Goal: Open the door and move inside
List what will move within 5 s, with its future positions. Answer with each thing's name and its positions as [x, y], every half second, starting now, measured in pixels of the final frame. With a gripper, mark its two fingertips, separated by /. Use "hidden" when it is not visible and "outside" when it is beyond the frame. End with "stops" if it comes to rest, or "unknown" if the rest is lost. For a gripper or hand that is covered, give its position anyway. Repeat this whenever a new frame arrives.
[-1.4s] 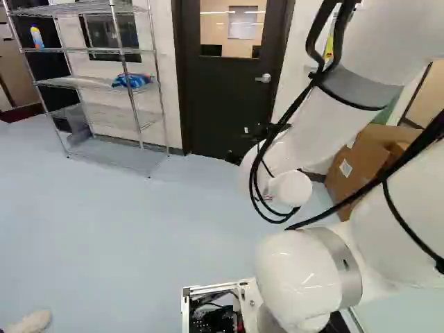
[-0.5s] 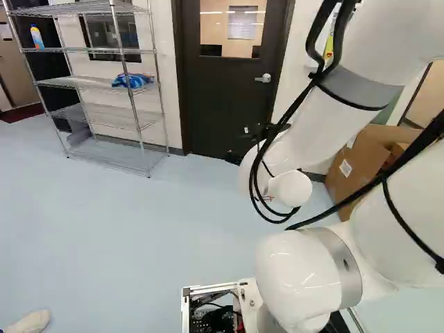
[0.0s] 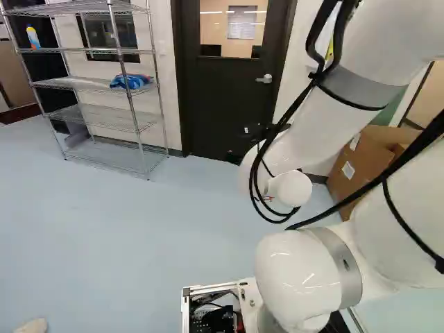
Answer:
dark door with window: [230, 78] [233, 80] [235, 81] [235, 82] [223, 85] [205, 88] [206, 90] [211, 93] [200, 95] [186, 99] [178, 102]

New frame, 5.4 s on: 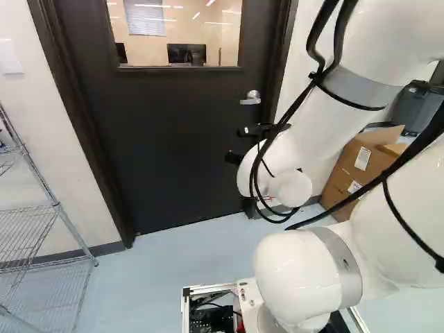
robot's right gripper: [230, 151]/[260, 149] [230, 151]/[260, 149] [230, 151]/[260, 149] [229, 144]/[259, 143] [230, 132]/[259, 131] [229, 122]/[257, 120] [228, 113]/[256, 109] [230, 104]/[257, 99] [228, 95]/[255, 90] [227, 92]/[253, 86] [226, 95]/[252, 90]

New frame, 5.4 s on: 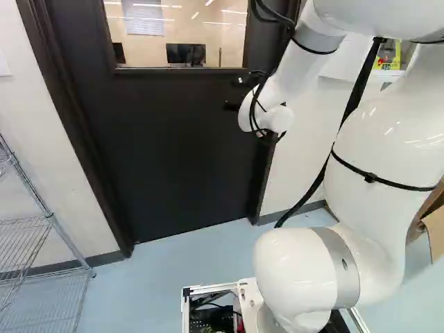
dark door with window: [174, 108] [174, 108] [174, 108] [173, 108] [173, 108] [173, 108] [172, 108] [171, 107] [169, 106] [167, 105] [164, 104]
robot's right gripper: [226, 101]/[251, 96] [226, 109]/[251, 104] [226, 116]/[250, 111] [225, 123]/[249, 118] [225, 127]/[248, 123] [223, 125]/[245, 120] [222, 123]/[244, 118] [221, 121]/[242, 116] [220, 119]/[240, 114] [217, 117]/[237, 112] [213, 115]/[232, 109]

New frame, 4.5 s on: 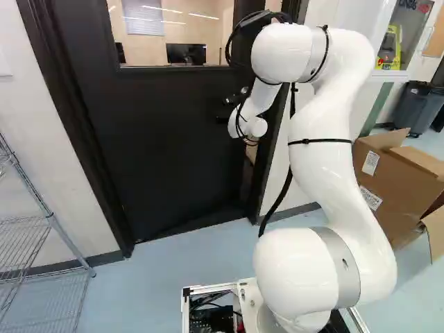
dark door with window: [167, 105] [164, 104] [162, 103] [159, 103] stops
robot's right gripper: [217, 117]/[237, 112] [213, 115]/[232, 109] [206, 113]/[225, 106] [200, 111]/[217, 103] [194, 109]/[211, 100] [194, 109]/[211, 100] [195, 109]/[212, 101] [197, 110]/[215, 102] [199, 111]/[219, 104] [203, 112]/[224, 107] [207, 114]/[229, 109]

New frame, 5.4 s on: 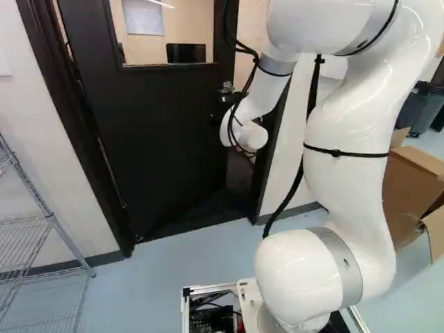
dark door with window: [156, 101] [156, 101] [156, 101] [156, 101] [156, 101] [157, 102] [157, 103] [163, 105] [169, 107] [175, 110] [163, 116]
robot's right gripper: [211, 115]/[235, 112] [218, 118]/[243, 116] [225, 122]/[251, 121] [231, 126]/[259, 126] stops

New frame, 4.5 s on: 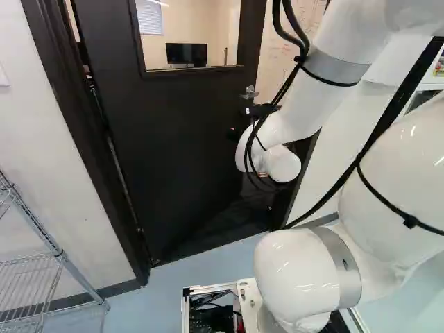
dark door with window: [175, 110] [163, 116] [151, 121] [156, 123] [161, 125] stops
robot's right gripper: [232, 128]/[261, 128] [232, 128]/[261, 128] [232, 128]/[261, 128] [232, 128]/[261, 128] [232, 128]/[261, 128] [232, 128]/[261, 128] [231, 128]/[260, 128] [233, 127]/[261, 129] [231, 127]/[260, 130] [229, 127]/[257, 131] [224, 127]/[253, 133]

